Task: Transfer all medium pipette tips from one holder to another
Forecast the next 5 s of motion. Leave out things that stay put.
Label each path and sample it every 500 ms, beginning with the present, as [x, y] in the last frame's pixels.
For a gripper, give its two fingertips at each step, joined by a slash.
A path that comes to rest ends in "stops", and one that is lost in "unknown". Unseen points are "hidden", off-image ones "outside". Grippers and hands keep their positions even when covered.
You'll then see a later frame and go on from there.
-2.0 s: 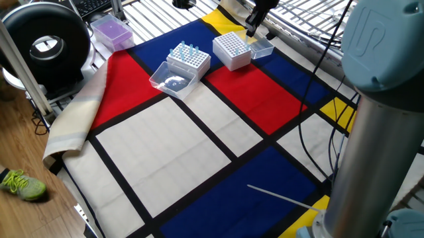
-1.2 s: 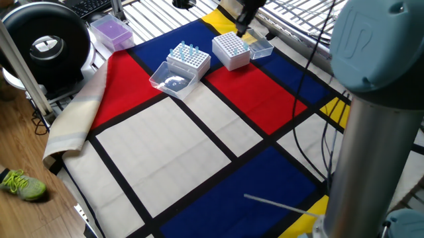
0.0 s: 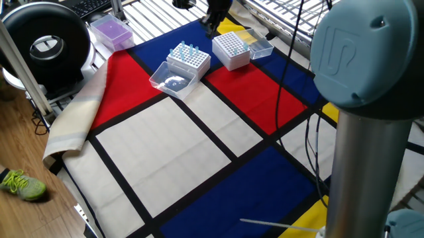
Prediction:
gripper: [205, 39]/[210, 35] [197, 42]/[203, 38] [193, 44]/[199, 40] [191, 47]/[196, 42] [191, 49]/[196, 45] [193, 51]/[198, 46] [194, 51]/[199, 47] [193, 51]/[198, 47] [193, 51]/[197, 48] [194, 50]/[196, 48] [196, 48]/[196, 48]

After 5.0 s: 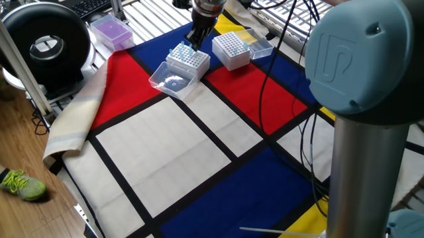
blue pipette tip: [195, 53] [195, 53] [201, 43] [207, 35] [219, 31] [229, 32] [234, 36] [234, 36] [230, 42] stops
gripper: [193, 50]/[196, 48] [195, 48]/[196, 48] [197, 45]/[197, 45] [199, 38]/[200, 37] [201, 30]/[202, 30] [210, 23]/[210, 23] [223, 24]/[223, 23] [231, 27]/[231, 27] [231, 31]/[231, 31] [229, 35]/[229, 34] [227, 35]/[228, 35]

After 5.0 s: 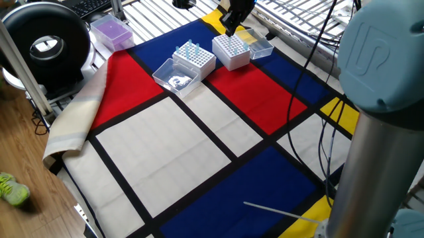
blue pipette tip: [230, 42] [229, 44] [229, 48] stops
gripper: [228, 35]/[228, 35] [227, 36]/[227, 36] [226, 39]/[227, 39] [226, 44]/[230, 41] [225, 45]/[228, 42] [213, 45]/[217, 42] [201, 45]/[207, 42] [192, 46]/[198, 43] [190, 48]/[195, 45] [191, 50]/[197, 46] [192, 51]/[198, 47]

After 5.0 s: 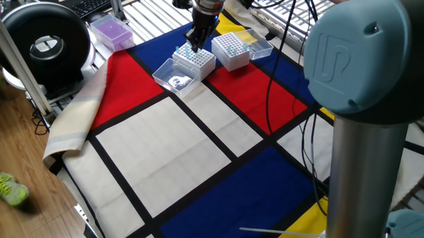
blue pipette tip: [197, 54] [197, 54] [197, 54] [196, 55] [195, 55] [197, 52] [199, 45] [205, 40] [209, 37] [211, 36] [237, 32]
gripper: [193, 53]/[199, 49] [193, 53]/[199, 50] [194, 53]/[199, 50] [195, 52]/[197, 51] [194, 51]/[195, 51] [195, 46]/[195, 46] [197, 39]/[198, 39] [203, 33]/[204, 33] [217, 25]/[218, 25] [229, 24]/[230, 24] [237, 26]/[237, 26]

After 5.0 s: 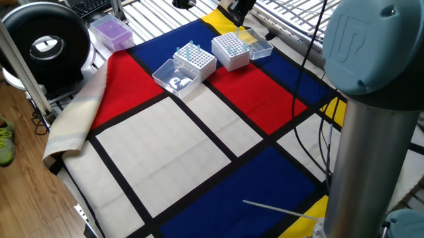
blue pipette tip: [237, 32] [239, 33] [243, 37] [244, 38] [243, 38] [244, 38] [243, 38] [242, 38] [242, 38] [241, 38] [238, 37]
gripper: [236, 26]/[236, 26] [239, 28]/[240, 28] [242, 31]/[243, 30] [244, 32]/[244, 32] [243, 32]/[244, 32] [242, 31]/[243, 31] [242, 31]/[242, 31] stops

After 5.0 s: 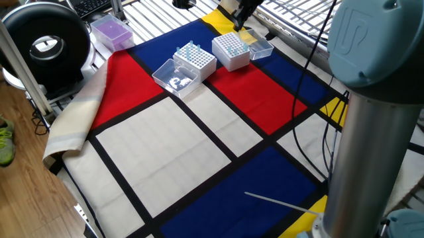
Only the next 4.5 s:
blue pipette tip: [238, 37] [242, 43] [244, 47] stops
gripper: [239, 34]/[239, 33] [239, 35]/[240, 34] [240, 37]/[243, 35] [240, 39]/[244, 35] [231, 39]/[236, 34] [214, 39]/[220, 35] [202, 41]/[207, 36] [195, 42]/[201, 37] [194, 44]/[200, 40] [194, 47]/[200, 43]

